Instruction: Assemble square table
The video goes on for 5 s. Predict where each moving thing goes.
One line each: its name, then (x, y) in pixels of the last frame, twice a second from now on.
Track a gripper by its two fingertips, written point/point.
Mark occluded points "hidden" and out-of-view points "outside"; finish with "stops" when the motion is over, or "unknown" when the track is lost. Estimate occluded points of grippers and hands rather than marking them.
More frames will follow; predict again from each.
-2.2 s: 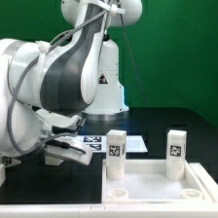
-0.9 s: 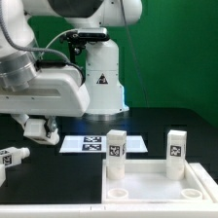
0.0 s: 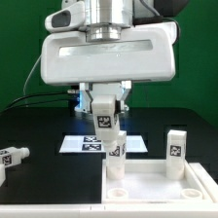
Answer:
white table leg: (106, 122) (132, 132) (157, 144) (187, 156) (197, 164) (188, 167) (187, 171) (188, 171) (189, 171) (190, 171) (192, 172)
white square tabletop: (151, 183) (151, 183) (151, 183) (151, 183) (151, 183) (147, 182) (146, 181) (147, 182) (147, 182) (148, 182) (150, 183)
gripper: (98, 113)/(116, 112) (131, 127)/(151, 127) (148, 134)/(167, 134) (184, 145)/(203, 145) (187, 153)/(206, 153) (178, 156)/(197, 156) (179, 160)/(198, 160) (174, 160)/(204, 161) (169, 152)/(214, 151) (169, 156)/(213, 156) (181, 156)/(200, 157)

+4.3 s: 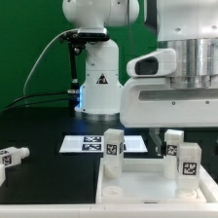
white table leg: (189, 171) (191, 171) (193, 172) (195, 173) (194, 173) (193, 173) (194, 173) (198, 173) (197, 174) stops
white square tabletop: (147, 182) (149, 183) (151, 184) (154, 185) stops
gripper: (169, 155)/(213, 155) (178, 156)/(203, 157) (188, 157)/(205, 160) (194, 157)/(200, 163) (186, 155)/(216, 164) (178, 156)/outside (185, 161)/(215, 163) (188, 160)/(206, 164) (188, 159)/(193, 166) (183, 155)/(212, 164) (176, 157)/outside

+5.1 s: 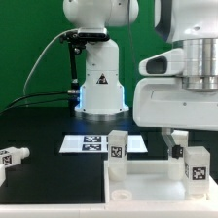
gripper: (180, 157)/outside (189, 158)/(216, 161) (192, 156)/(203, 162) (192, 156)/(199, 162) (184, 157)/outside (182, 162)/outside (192, 162)/(213, 165) (189, 161)/(200, 167) (188, 159)/(197, 167) (176, 165)/(215, 170) (185, 165)/outside

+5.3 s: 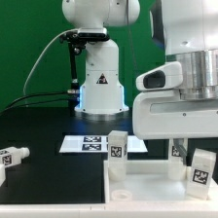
white table leg: (201, 176) (191, 175) (192, 176) (193, 177) (194, 177) (192, 177) (189, 177) (193, 177) (194, 175) stops
white square tabletop: (154, 185) (150, 185) (151, 184) (151, 184) (151, 184) (150, 184) (149, 183) (152, 184) (152, 182) stops
gripper: (193, 165)/outside (187, 163)/(204, 167) (195, 164)/(201, 171) (179, 163)/(210, 171) (169, 166)/(213, 170) (169, 170)/(212, 169) (181, 168)/(199, 170) (194, 166)/(202, 173) (197, 166)/(200, 173) (200, 165)/(197, 173) (193, 158)/(210, 172)

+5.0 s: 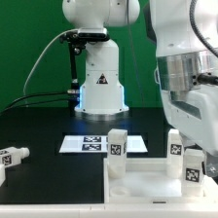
white table leg: (193, 174) (194, 174) (194, 174) (197, 176) (197, 177) (196, 177) stops
gripper: (193, 158)/(210, 172) (179, 161)/(216, 169) (180, 165)/(211, 170) (187, 165)/(198, 171) (191, 165)/(191, 172) (190, 163)/(188, 175) (165, 146)/(170, 159) (154, 147)/(159, 159) (108, 135)/(110, 144) (79, 143)/(89, 150) (58, 145)/(78, 151)

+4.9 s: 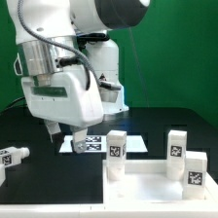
white table leg: (9, 157) (9, 157) (9, 157) (9, 157) (9, 157) (9, 157) (10, 157) (13, 159) stops
gripper: (59, 144)/(78, 151) (45, 137)/(65, 143) (33, 131)/(52, 137) (2, 146)/(18, 154) outside/(8, 152) outside/(12, 158) outside/(8, 157) (1, 152)/(3, 153) (2, 152)/(2, 152) outside/(6, 151) outside/(12, 160)

